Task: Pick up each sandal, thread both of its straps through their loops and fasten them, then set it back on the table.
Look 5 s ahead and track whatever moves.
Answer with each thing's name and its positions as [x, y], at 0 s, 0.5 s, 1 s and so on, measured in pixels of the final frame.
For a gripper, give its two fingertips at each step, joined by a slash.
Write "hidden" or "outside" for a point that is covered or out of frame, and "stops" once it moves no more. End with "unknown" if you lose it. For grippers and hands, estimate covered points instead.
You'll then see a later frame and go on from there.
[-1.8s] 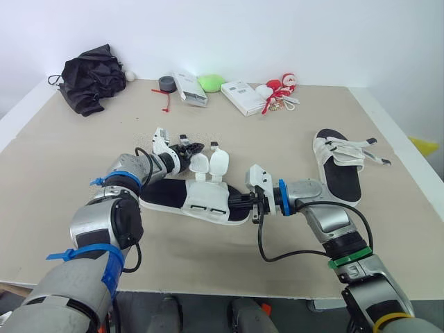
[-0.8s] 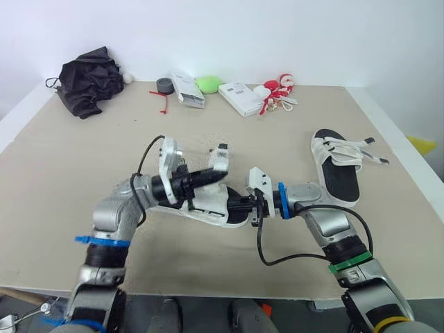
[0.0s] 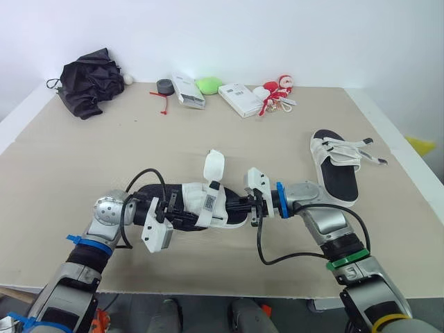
left gripper: [207, 225]/[206, 228] [202, 234]/[204, 225] [197, 244]/[202, 223] [191, 252]/[198, 225] [186, 256]/[191, 232] [200, 253]/[201, 244] [210, 266]/[209, 264] [214, 272]/[213, 270] [203, 243]/[201, 241] [189, 211]/[188, 208] [187, 197]/[187, 196]

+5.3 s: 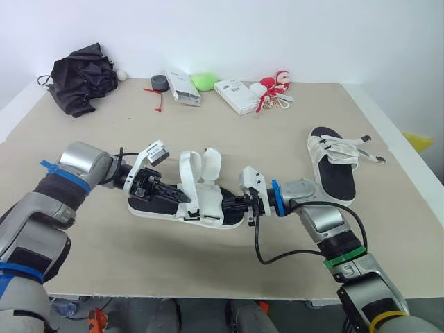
left gripper: [191, 201]/[190, 200] [187, 203]/[187, 201] [187, 198]/[186, 196] [182, 198]/[180, 197] [181, 204]/[179, 202] [180, 210]/[179, 208] [179, 216]/[178, 213] [167, 211]/[166, 208] [182, 202]/[181, 201] [192, 200]/[190, 199] [198, 200]/[196, 199]

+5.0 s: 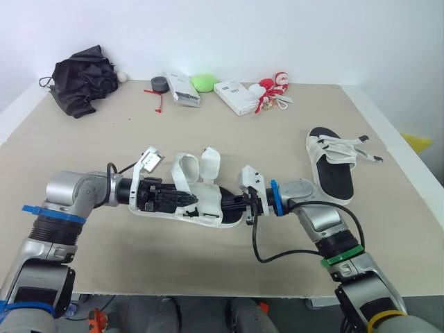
white sandal with black insole: [189, 197] [189, 197] [189, 197] [189, 197] [190, 196] [190, 194] [192, 192] [195, 190] [195, 191] [189, 196] [181, 202]
left gripper: [198, 200]/[196, 199] [201, 198]/[198, 198] [195, 207]/[194, 205] [198, 211]/[196, 209] [183, 214]/[184, 203] [169, 217]/[172, 198] [173, 222]/[174, 198] [190, 228]/[186, 202] [195, 219]/[193, 212] [192, 227]/[190, 224] [194, 232]/[193, 229]

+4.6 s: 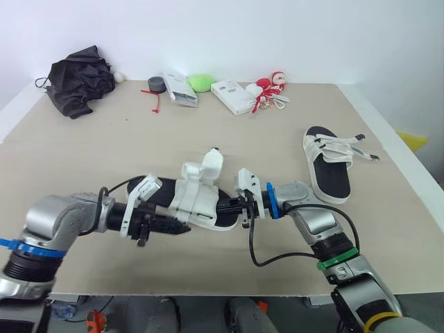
white sandal with black insole: [187, 197] [179, 203] [188, 197] stops
left gripper: [191, 230]/[189, 227] [195, 233]/[193, 230] [195, 226]/[193, 223] [195, 227]/[194, 225] [188, 238]/[187, 235] [183, 262]/[182, 259] [194, 208]/[193, 208] [202, 154]/[199, 160] [200, 140]/[194, 153] [197, 151]/[190, 165] [194, 163]/[186, 177]

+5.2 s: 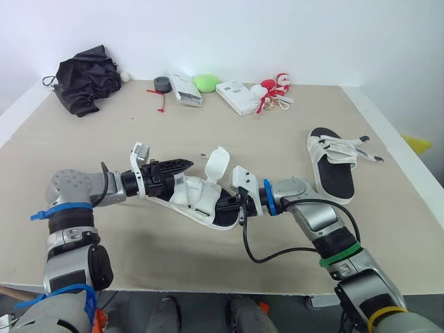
left gripper: [194, 163]/[186, 177] [183, 158]/[175, 177] [189, 157]/[185, 166] [197, 158]/[196, 160] [205, 161]/[203, 164] [205, 166]/[204, 169] [203, 170]/[201, 173] [200, 140]/[194, 146] [207, 136]/[199, 145] [221, 144]/[213, 153] [207, 144]/[199, 153]
right gripper: [207, 205]/[208, 209] [207, 205]/[208, 209] [207, 205]/[208, 209] [207, 205]/[208, 209] [207, 205]/[207, 209] [206, 206]/[207, 210] [205, 208]/[206, 212] [205, 208]/[206, 213] [205, 208]/[206, 212] [207, 206]/[208, 210] [214, 197]/[214, 201]

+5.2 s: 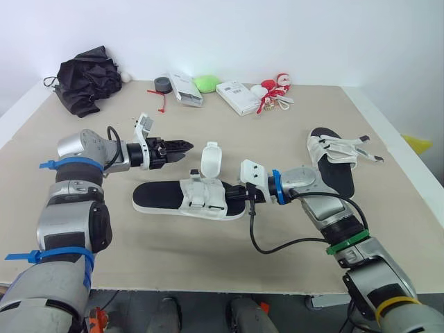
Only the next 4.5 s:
white sandal with black insole: [191, 194] [190, 194] [189, 194] [189, 194] [189, 193] [189, 191] [189, 196] [188, 202] stops
left gripper: [194, 146]/[186, 155] [211, 136]/[205, 149] [220, 138]/[216, 147] [227, 142]/[224, 145] [227, 137]/[225, 139] [225, 129]/[223, 131] [224, 166]/[222, 168] [218, 191]/[213, 211] [194, 232]/[192, 231] [199, 260]/[196, 236]

